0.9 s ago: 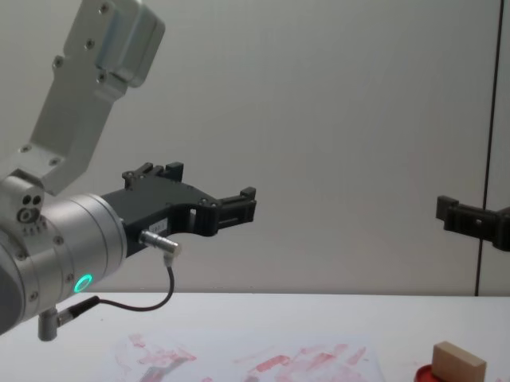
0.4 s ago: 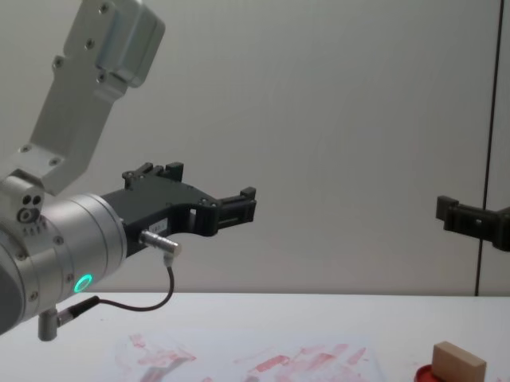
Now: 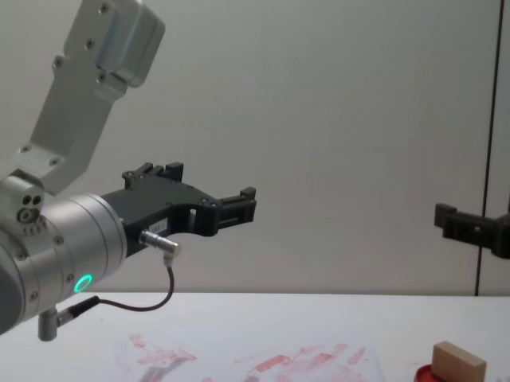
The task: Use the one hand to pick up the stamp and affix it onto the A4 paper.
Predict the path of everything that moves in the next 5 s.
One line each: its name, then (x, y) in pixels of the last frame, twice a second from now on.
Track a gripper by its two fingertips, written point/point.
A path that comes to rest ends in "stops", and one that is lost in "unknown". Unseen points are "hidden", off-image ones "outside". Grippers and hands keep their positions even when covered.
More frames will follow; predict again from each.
wooden block stamp: (459, 367) (459, 367) (459, 367) (459, 367) (460, 366) (450, 343) (411, 321) (385, 346) (373, 373) (375, 380) (376, 375)
robot's right gripper: (436, 217)/(505, 203) (429, 274)/(492, 254) (423, 329)/(480, 303) (428, 362)/(474, 338) (441, 365)/(462, 355) (437, 340)/(450, 334) (397, 309)/(409, 303) (364, 338)/(376, 331) (359, 380)/(371, 372) outside outside

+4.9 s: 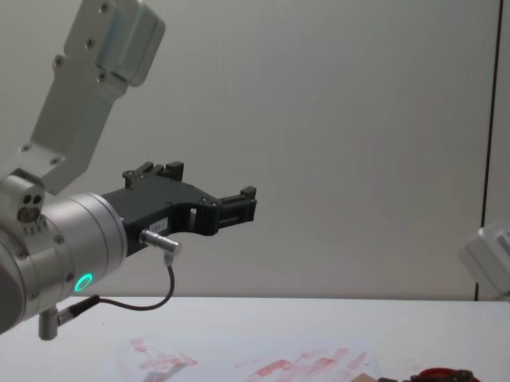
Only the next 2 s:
wooden block stamp: (375, 380) (380, 349) (415, 333) (446, 326) (460, 347)
robot's right gripper: outside (367, 346)/(379, 339) (404, 298)/(417, 292) (435, 323)/(448, 317) (447, 349)/(459, 342)

